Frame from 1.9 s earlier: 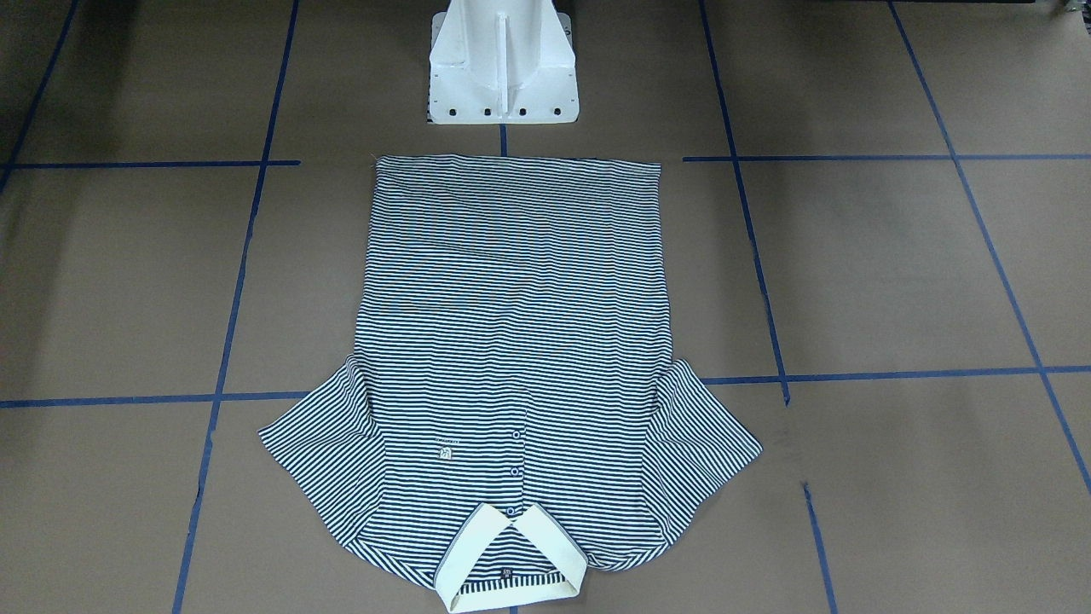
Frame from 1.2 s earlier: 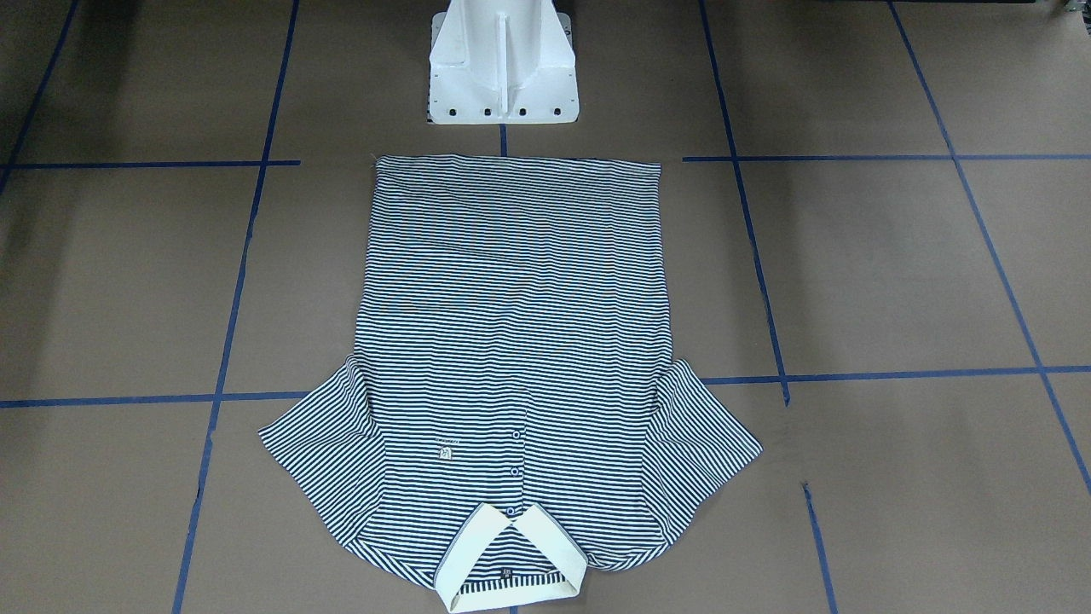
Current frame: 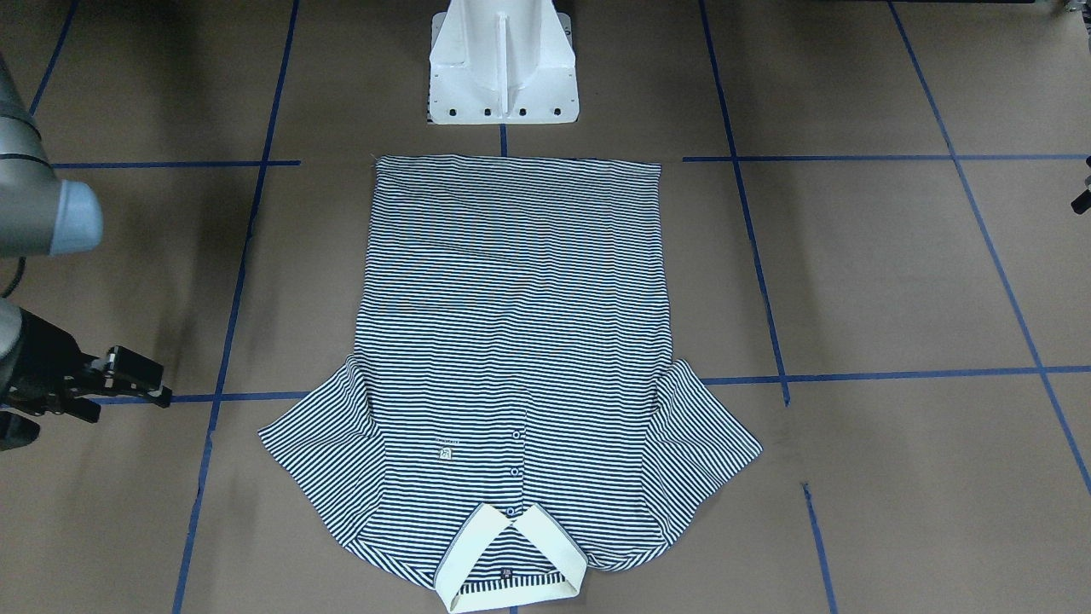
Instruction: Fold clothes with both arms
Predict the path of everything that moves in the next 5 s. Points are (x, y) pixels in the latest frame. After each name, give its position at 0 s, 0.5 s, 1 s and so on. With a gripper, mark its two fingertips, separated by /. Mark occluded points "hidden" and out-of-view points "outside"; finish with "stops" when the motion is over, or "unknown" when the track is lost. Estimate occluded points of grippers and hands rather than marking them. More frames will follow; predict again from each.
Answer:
robot's left gripper: outside/(1076, 213) outside/(1067, 204) outside/(1066, 203) outside/(1066, 204) outside/(1065, 202) outside/(1062, 198) outside/(1062, 199) outside/(1063, 200) outside/(1062, 199) outside/(1062, 198) outside/(1048, 224)
robot's right gripper: (167, 404)/(99, 419) (264, 455)/(199, 455) (315, 441)/(259, 437) (311, 438)/(264, 434) (287, 448)/(242, 442) (268, 447)/(247, 444) (270, 447)/(269, 447) (288, 442)/(288, 442) (361, 426)/(361, 426) (418, 448)/(418, 448) (450, 449)/(432, 446)

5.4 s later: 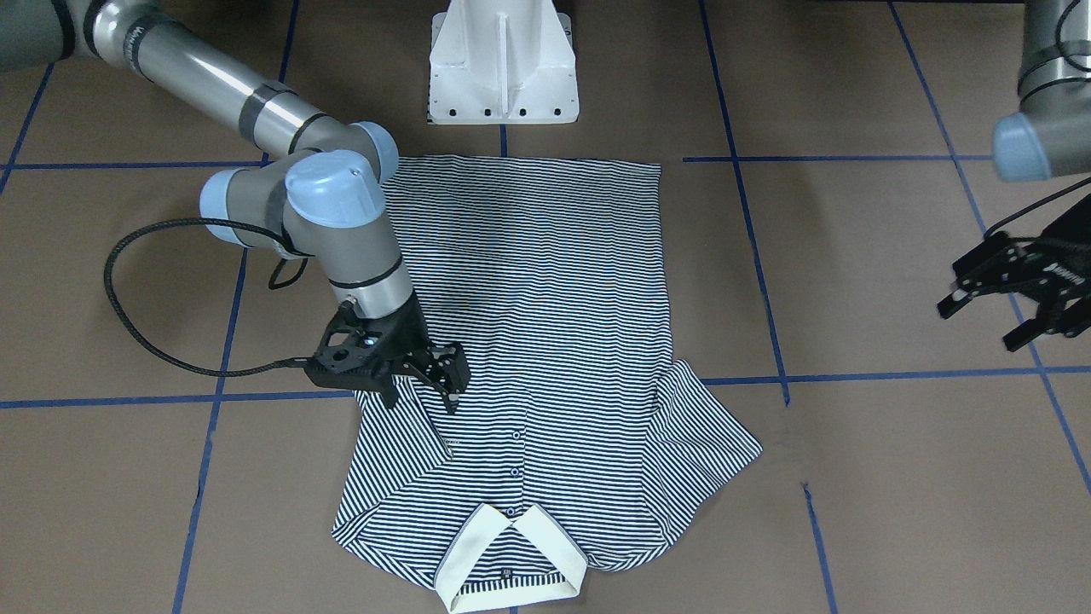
robot's left gripper: (1001, 349)/(938, 318) (806, 434)/(744, 419) (773, 459)/(719, 453) (778, 459)/(728, 455) (765, 456)/(722, 452) (723, 461)/(722, 461) (676, 456)/(675, 456) (620, 435)/(619, 435) (603, 438)/(601, 438) (615, 402)/(575, 398) (641, 332)/(594, 320)
robot's right gripper: (453, 412)/(398, 408) (381, 359)/(320, 357) (360, 353)/(300, 351) (362, 354)/(302, 351) (363, 354)/(303, 352) (364, 354)/(304, 352) (363, 360)/(303, 357) (364, 361)/(304, 358) (362, 364)/(302, 360) (397, 342)/(338, 339) (445, 231)/(398, 223)

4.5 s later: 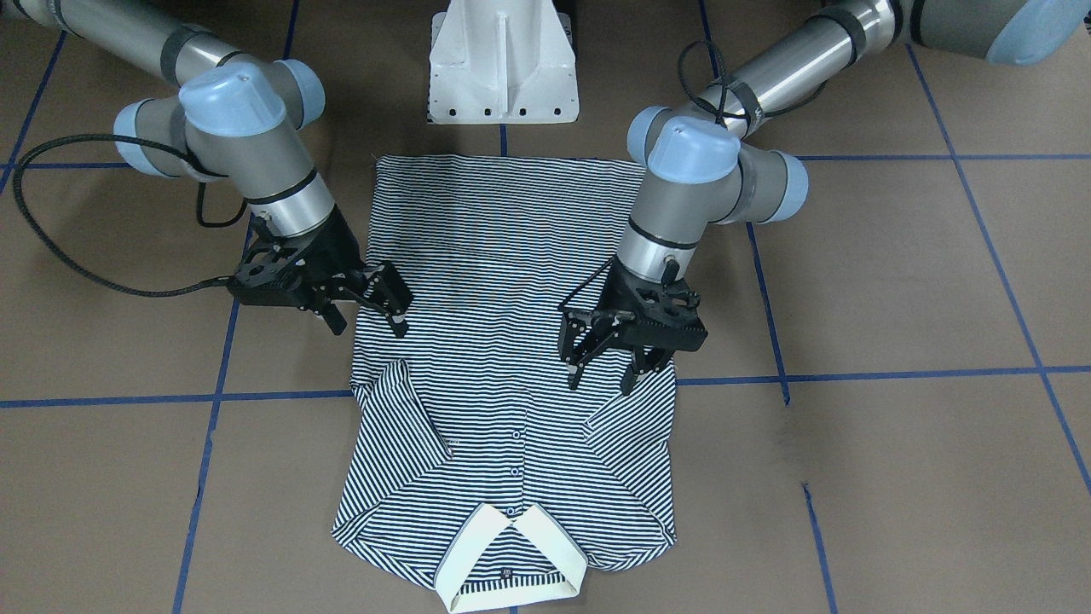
robot's left gripper: (617, 396)/(576, 391) (641, 331)/(595, 319) (653, 330)/(608, 318) (663, 330)/(618, 320) (664, 331)/(619, 321) (666, 331)/(620, 321) (666, 332)/(621, 322) (667, 332)/(622, 323) (668, 332)/(623, 323) (647, 295)/(605, 288) (622, 187)/(585, 183)
robot's right gripper: (402, 337)/(344, 335) (443, 224)/(396, 215) (398, 184)/(368, 174) (396, 181)/(370, 170) (395, 178)/(372, 168) (395, 173)/(376, 164) (395, 170)/(377, 162) (393, 171)/(375, 163) (384, 167)/(383, 167) (387, 157)/(386, 156) (376, 148)/(375, 148)

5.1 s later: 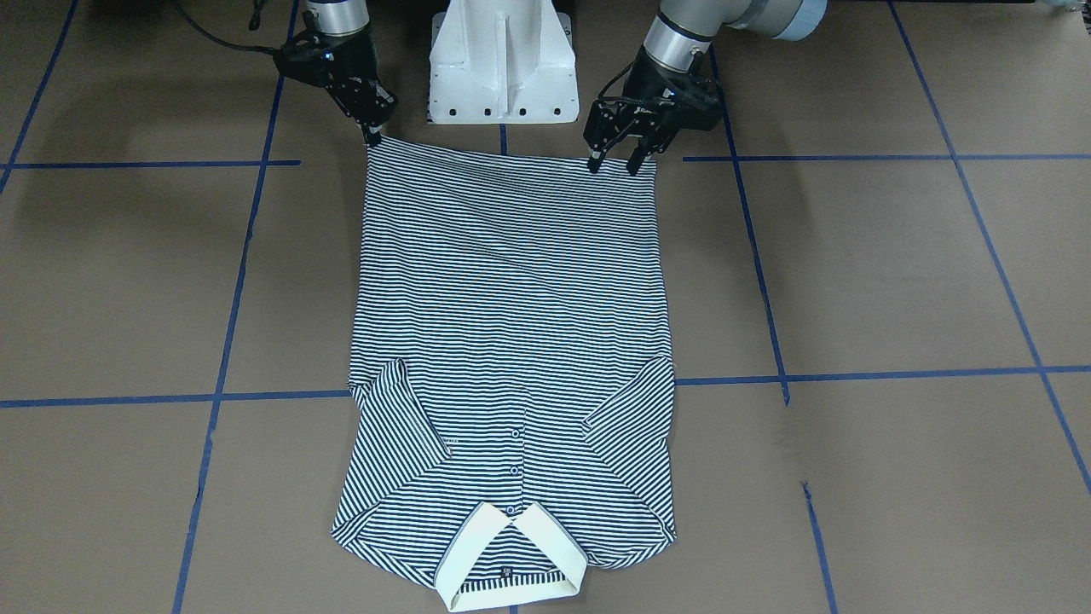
robot's left gripper: (628, 175)/(592, 173) (643, 161)/(609, 163) (653, 163)/(620, 167) (658, 166)/(627, 171) (659, 168)/(630, 172) (659, 169)/(638, 172) (645, 167)/(645, 167) (631, 118)/(631, 118) (616, 60)/(616, 60) (645, 172)/(645, 172) (679, 329)/(678, 329)
robot's right gripper: (375, 148)/(374, 147) (373, 147)/(373, 146) (373, 146)/(372, 146) (373, 146)/(373, 145) (374, 145)/(373, 145) (374, 145)/(373, 145) (374, 145)/(373, 144) (370, 134)/(370, 134) (353, 104)/(353, 104) (383, 180)/(382, 180) (363, 327)/(362, 327)

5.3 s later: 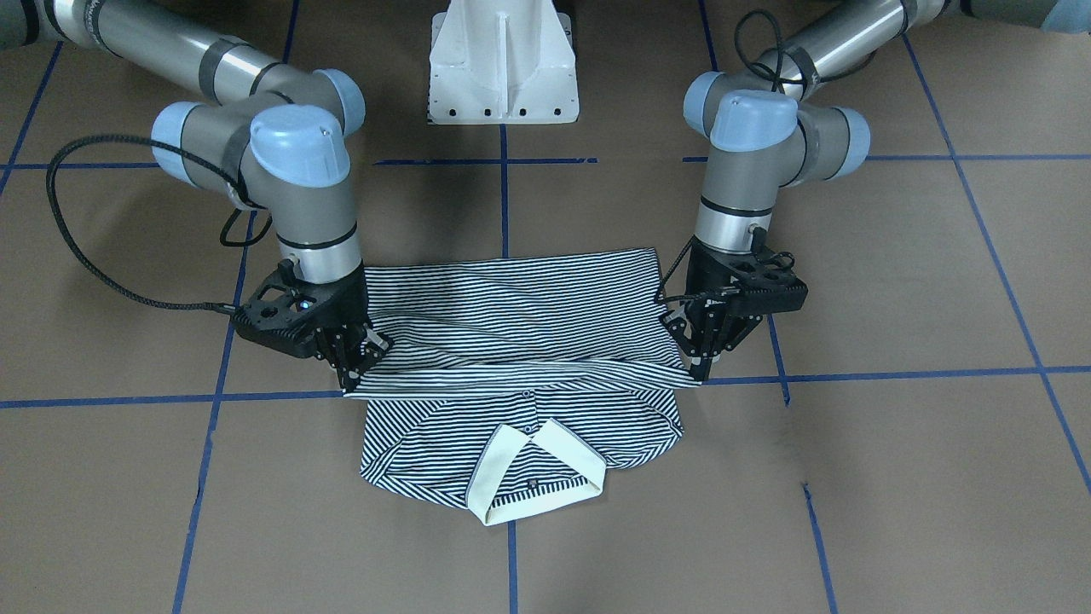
robot's left gripper: (697, 379)/(697, 379) (710, 418)/(710, 418) (711, 430)/(709, 430) (713, 430)/(699, 432) (705, 425)/(689, 426) (705, 419)/(689, 419) (710, 413)/(693, 415) stops
robot's right gripper: (353, 385)/(352, 385) (354, 449)/(353, 449) (355, 465)/(354, 464) (369, 477)/(345, 467) (375, 457)/(345, 446) (369, 360)/(335, 349) (378, 327)/(347, 316) (376, 315)/(348, 306) (374, 296)/(349, 287) stops

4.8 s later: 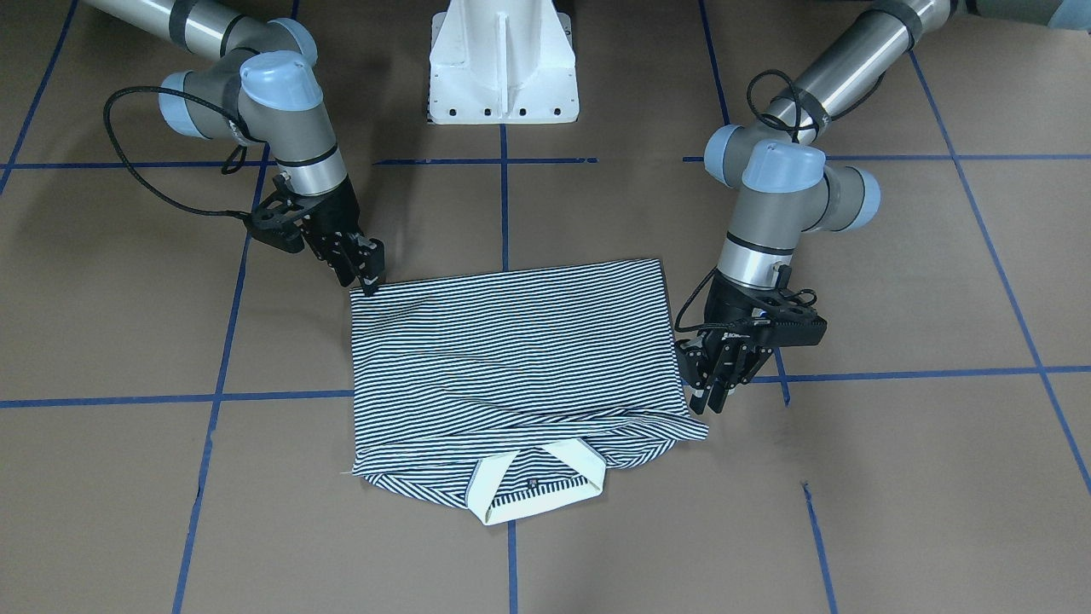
striped polo shirt: (518, 380) (518, 380) (518, 380) (492, 353) (457, 314) (442, 282) (426, 249) (419, 235) stops
robot's left gripper: (712, 413)/(695, 414) (713, 413)/(696, 414) (715, 413)/(697, 414) (714, 413)/(697, 414) (704, 410)/(686, 411) (658, 365)/(640, 363) (597, 249)/(578, 247) (590, 204)/(563, 209) (590, 196)/(564, 203) (607, 224)/(584, 232) (608, 227)/(584, 235)
robot's right gripper: (372, 296)/(349, 287) (368, 298)/(350, 290) (363, 293)/(359, 292) (345, 276)/(344, 275) (337, 149)/(336, 149) (351, 71)/(340, 70) (354, 106)/(315, 104) (342, 148)/(296, 148) (334, 161)/(286, 162) stops

